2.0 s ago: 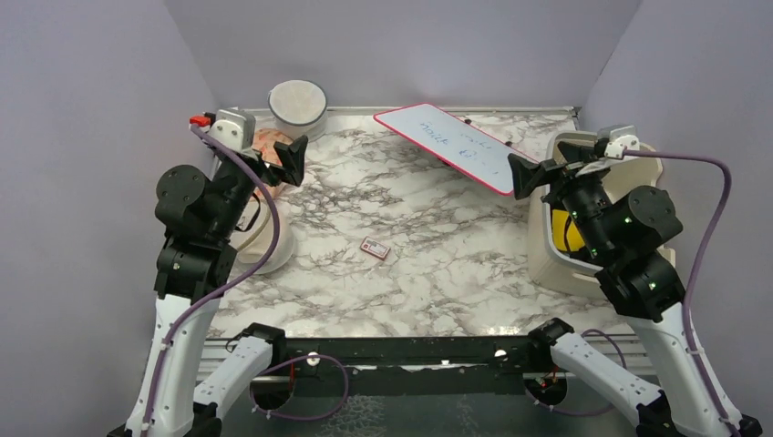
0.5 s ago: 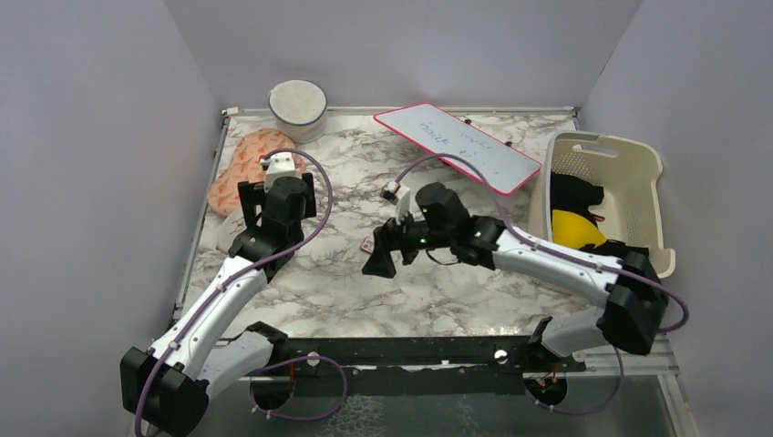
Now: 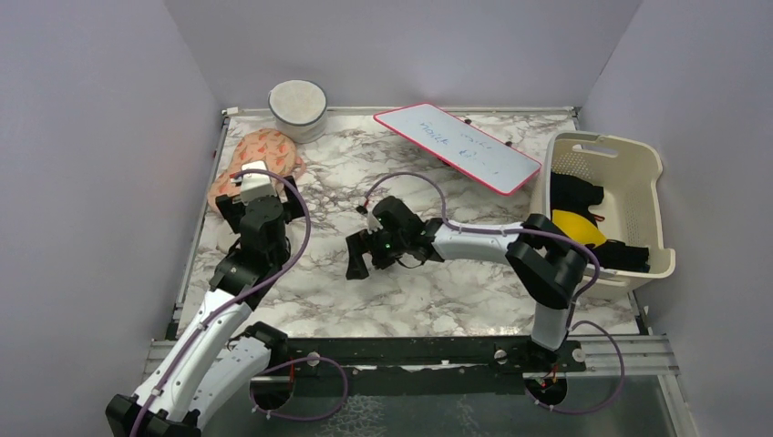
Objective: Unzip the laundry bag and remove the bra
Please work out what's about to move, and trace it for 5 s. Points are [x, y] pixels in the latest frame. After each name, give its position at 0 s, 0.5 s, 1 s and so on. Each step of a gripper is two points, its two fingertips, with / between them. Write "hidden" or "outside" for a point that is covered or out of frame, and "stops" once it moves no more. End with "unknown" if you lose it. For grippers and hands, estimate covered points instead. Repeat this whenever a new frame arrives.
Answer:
round white mesh laundry bag: [250, 233] [250, 233] [250, 233] [251, 234] [262, 242] [265, 244] [268, 245] [324, 261] [324, 258] [325, 255] [329, 249]
small red and white card: hidden [376, 249] hidden hidden hidden [402, 204] stops
robot's left gripper: [242, 201]/[286, 188] [249, 200]/[293, 190] [249, 200]/[293, 189] [262, 207]/[304, 200] [260, 221]/[303, 215] [237, 216]/[277, 207] [272, 222]/[276, 221] [344, 238]/[347, 236] [335, 217]/[366, 207] [285, 256]/[319, 237] [295, 278]/[315, 257]
robot's right gripper: [347, 276]/[372, 263] [348, 209]/[379, 198] [348, 275]/[371, 262] [350, 221]/[379, 210] [359, 238]/[386, 226] [391, 252]/[416, 239] [397, 273]/[421, 263] [394, 275]/[418, 268] [394, 281]/[418, 276] [388, 286]/[411, 280] [385, 288]/[407, 282]

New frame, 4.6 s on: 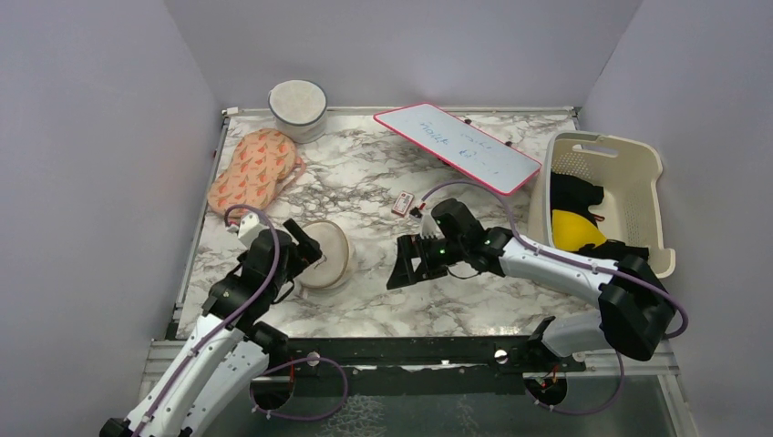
round white mesh laundry bag: [325, 255] [330, 248] [335, 242] [339, 243] [346, 246] [362, 246] [378, 245] [378, 245] [375, 245] [371, 238] [373, 237]
robot's left gripper: [285, 264]/[317, 242] [299, 276]/[316, 257] [340, 274]/[346, 263] [345, 271]/[355, 259] [333, 240]/[363, 234] [366, 233]/[397, 253] [382, 258]/[390, 290] [398, 264]/[400, 280] [395, 264]/[396, 268] [389, 247]/[391, 250] [390, 244]/[392, 246]
robot's right gripper: [388, 286]/[411, 280] [383, 289]/[406, 283] [357, 271]/[379, 270] [351, 256]/[365, 260] [375, 255]/[377, 256] [409, 251]/[411, 253] [411, 255]/[413, 256] [411, 254]/[413, 256] [409, 245]/[421, 247] [405, 261]/[420, 247] [414, 260]/[425, 242]

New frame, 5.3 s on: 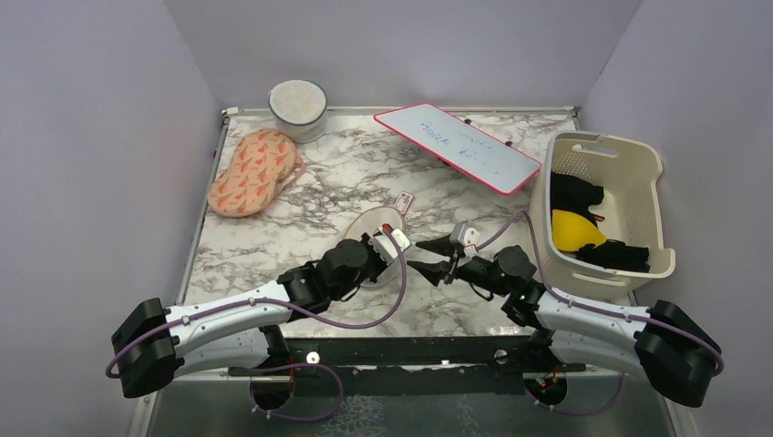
robot's left gripper: [390, 244]/[392, 247] [392, 245]/[394, 248] [393, 246]/[396, 249] [394, 247]/[396, 250] [394, 248]/[396, 250] [395, 248]/[397, 251] [395, 248]/[397, 251] [389, 248]/[391, 251] [390, 251]/[392, 255] [390, 240]/[403, 262] [392, 247]/[394, 250]
robot's right gripper: [408, 259]/[415, 243] [402, 257]/[408, 243] [400, 251]/[407, 240] [400, 251]/[407, 240] [400, 249]/[406, 241] [403, 246]/[406, 241] [407, 241]/[408, 239] [407, 241]/[409, 239] [410, 241]/[411, 240] [403, 252]/[404, 251] [401, 254]/[402, 252]

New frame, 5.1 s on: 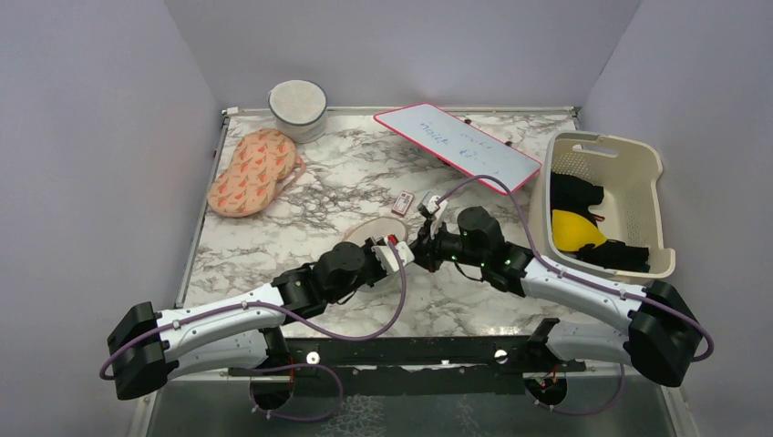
robot's left gripper: [392, 247]/[394, 250] [392, 249]/[394, 252] [393, 248]/[399, 259] [395, 249]/[404, 268] [394, 253]/[396, 258] [393, 253]/[394, 256] [391, 248]/[392, 251] [385, 244]/[393, 260] [388, 250]/[391, 254] stops
robot's right gripper: [401, 253]/[402, 251] [415, 234]/[416, 233] [420, 233]/[421, 232] [403, 255]/[404, 254] [403, 256]/[404, 255] [407, 250]/[408, 249] [422, 233]/[423, 232] [411, 250]/[412, 249] [399, 262]/[400, 261] [413, 242]/[414, 241] [415, 239]/[416, 238]

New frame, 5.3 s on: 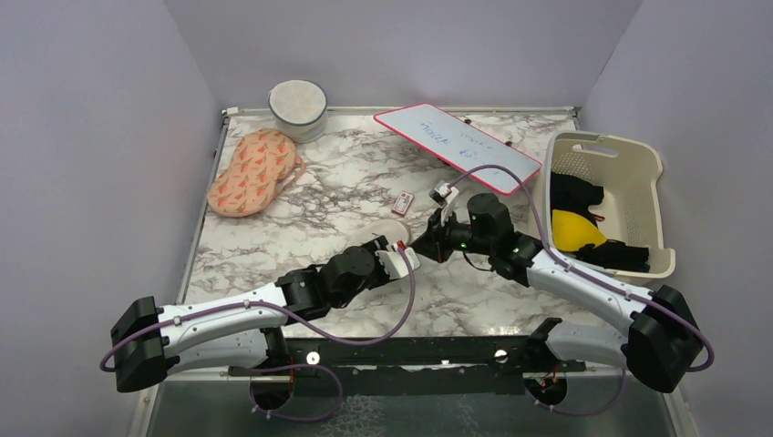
robot's right gripper: [409, 247]/[410, 246] [396, 260]/[397, 259] [412, 239]/[413, 238] [415, 242]/[416, 241] [399, 262]/[400, 261] [400, 254]/[401, 253] [414, 238]/[415, 237] [404, 253]/[405, 251] [405, 249]/[406, 248] [407, 239]/[408, 238] [402, 242]/[403, 241]

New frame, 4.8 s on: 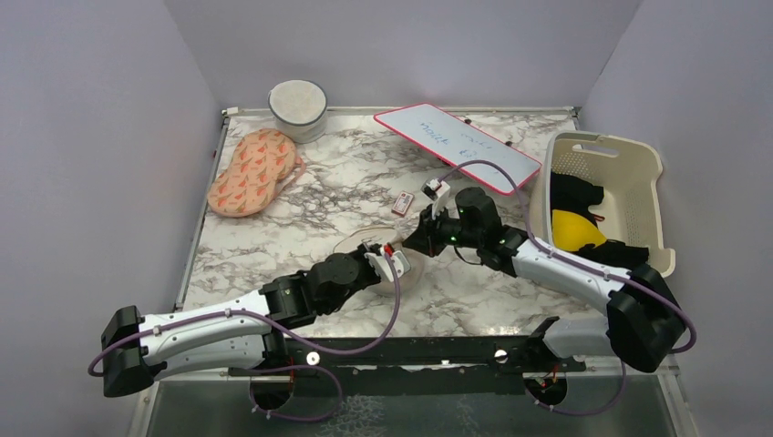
round white mesh laundry bag: [379, 258] [379, 258] [380, 258] [381, 258] [383, 257] [387, 252] [391, 246] [394, 244] [390, 248] [377, 255] [377, 248]
robot's left gripper: [381, 245]/[383, 248] [382, 243]/[384, 246] [381, 243]/[383, 245] [378, 240]/[380, 243] [369, 232]/[378, 243] [333, 212]/[373, 238] [352, 205]/[385, 228] [356, 214]/[384, 233] [365, 233]/[372, 238] [354, 251]/[357, 251] [347, 257]/[363, 260]
robot's right gripper: [405, 241]/[406, 240] [403, 247]/[412, 238] [398, 249]/[411, 229] [376, 246]/[387, 221] [377, 232]/[380, 229] [391, 215]/[393, 214] [400, 223]/[401, 223] [412, 226]/[415, 226] [403, 225]/[406, 225] [359, 226]/[361, 225] [362, 230]/[377, 223]

